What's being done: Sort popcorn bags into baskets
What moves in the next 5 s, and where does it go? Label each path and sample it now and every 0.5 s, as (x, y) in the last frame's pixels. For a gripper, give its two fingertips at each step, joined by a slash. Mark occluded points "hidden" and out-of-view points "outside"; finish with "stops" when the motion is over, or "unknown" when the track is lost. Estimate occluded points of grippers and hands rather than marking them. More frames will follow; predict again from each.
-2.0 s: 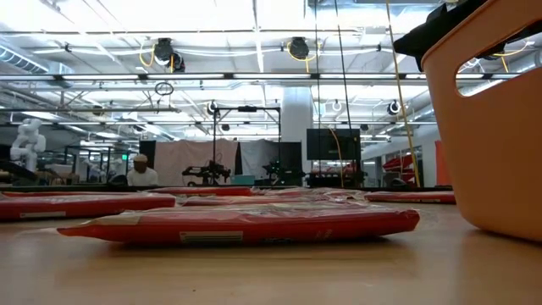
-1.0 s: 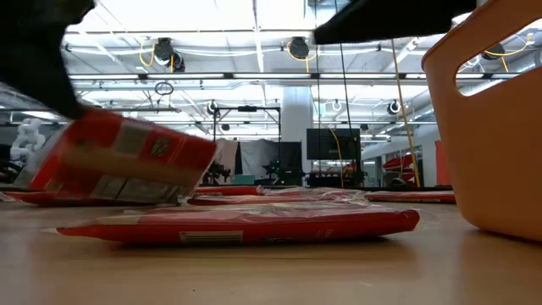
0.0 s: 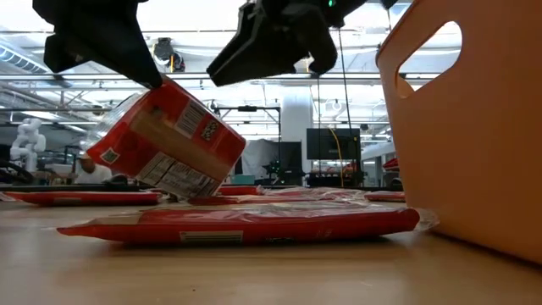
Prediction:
red popcorn bag: (165, 138) (155, 138) (167, 138) (172, 134) (227, 86) (260, 58) hidden hidden (495, 47) hidden hidden
robot's left gripper: (160, 86)/(160, 86) (161, 85)/(161, 85) (164, 86)/(165, 85) (180, 73)/(180, 72) (181, 63)/(198, 31) (168, 26)/outside (186, 38)/(207, 10) (191, 59)/(214, 34) (203, 73)/(228, 48) (208, 67)/(234, 39) (209, 67)/(235, 39)
robot's right gripper: (212, 95)/(209, 88) (198, 146)/(192, 129) (192, 149)/(186, 134) (196, 150)/(194, 146) (226, 114)/(225, 112) (327, 22)/(326, 22) outside outside outside outside outside

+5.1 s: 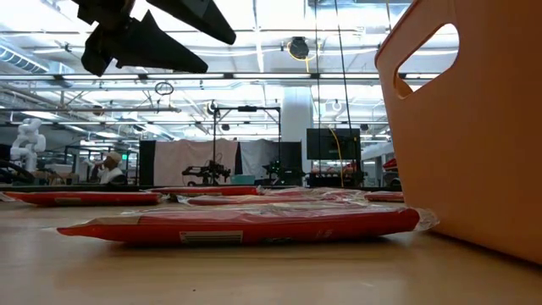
red popcorn bag: (83, 198) (83, 198) (83, 198) (83, 198) (83, 198) (83, 198) (83, 198) (83, 198) (83, 198) (83, 198) (91, 191)
robot's left gripper: (209, 69)/(235, 40) (215, 38)/outside (192, 52)/outside (144, 171)/(131, 171) (116, 204)/(104, 227) (112, 220)/(106, 253) (76, 135)/(65, 145) (106, 113)/(103, 136) (101, 179)/(96, 207) (105, 191)/(101, 210) (110, 200)/(110, 201)
robot's right gripper: outside outside outside outside (467, 0)/(449, 2) outside/(452, 0) outside outside outside outside outside

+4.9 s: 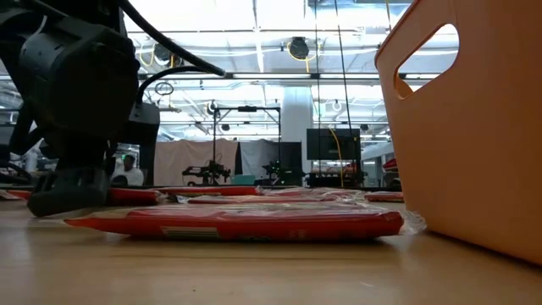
red popcorn bag: (86, 196) (114, 171) (144, 137) (193, 99) (233, 72) (264, 53) (299, 32) (334, 11) (343, 0) hidden hidden
robot's left gripper: (108, 203)/(108, 204) (133, 158)/(133, 158) (170, 107)/(170, 107) (226, 51)/(226, 51) (244, 35)/(244, 35) (264, 22)/(265, 20) (261, 5)/outside outside outside outside outside
robot's right gripper: outside outside (391, 5)/(378, 16) (315, 21)/(308, 25) (275, 11)/(272, 14) (276, 44)/(272, 45) (282, 33)/(281, 34) outside outside outside outside

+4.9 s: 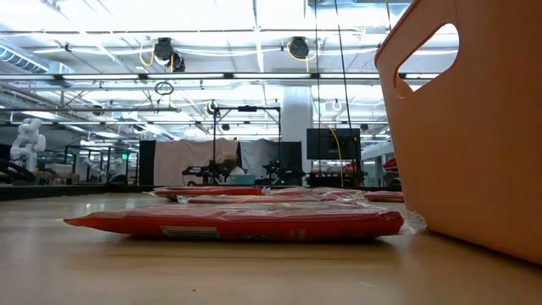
red popcorn bag: hidden hidden hidden hidden hidden (391, 16) (387, 19) (380, 28) (384, 29) (404, 20) (425, 10)
robot's left gripper: outside outside outside outside outside outside outside (345, 15)/(350, 12) (347, 11)/(352, 8) (347, 12)/(352, 9) outside
robot's right gripper: outside outside outside outside outside outside outside outside (397, 1)/(376, 9) (387, 34)/(381, 36) (432, 1)/(428, 3)

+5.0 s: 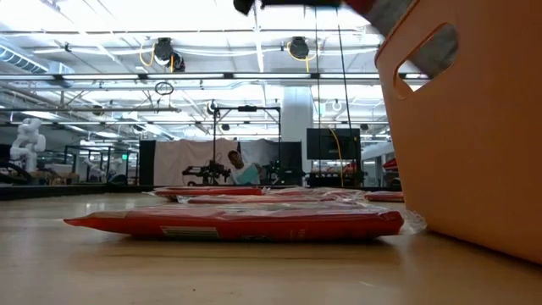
red popcorn bag: (239, 223) (239, 223) (239, 223) (239, 223) (239, 223) (239, 223) (239, 223) (239, 223) (239, 223) (239, 223) (245, 204)
robot's left gripper: outside outside (298, 38)/(324, 18) (303, 45)/(323, 31) (305, 45)/(325, 30) (304, 48)/(325, 31) (290, 92)/(310, 81) (204, 146)/(214, 143) (100, 105)/(62, 81) (113, 212)/(77, 248) (120, 236)/(115, 245)
robot's right gripper: (432, 1)/(428, 3) outside outside outside outside outside outside (482, 7)/(459, 9) outside outside outside

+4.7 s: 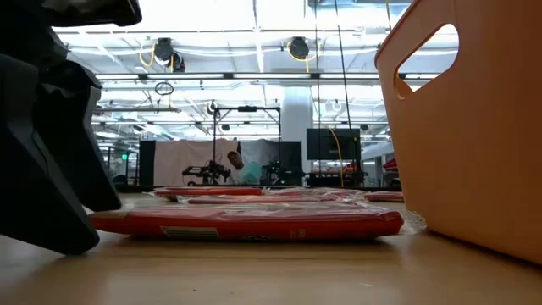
red popcorn bag: (239, 223) (249, 192) (267, 151) (298, 98) (303, 89) (303, 90) (302, 91) (302, 93) (302, 98) (299, 99) (304, 82)
robot's left gripper: (116, 224)/(89, 266) (141, 219)/(140, 221) (194, 102)/(195, 101) (252, 61)/(252, 61) (259, 61)/(260, 60) (260, 60)/(260, 60) (260, 61)/(261, 60) (263, 60)/(264, 59) (266, 58)/(266, 58) (269, 56)/(272, 54) (292, 32)/(312, 7)
robot's right gripper: outside outside outside outside (304, 24)/(299, 21) (296, 25)/(289, 22) (300, 68)/(291, 59) (302, 94)/(291, 79) (294, 123)/(287, 112) (287, 113)/(286, 111) (297, 90)/(295, 88)

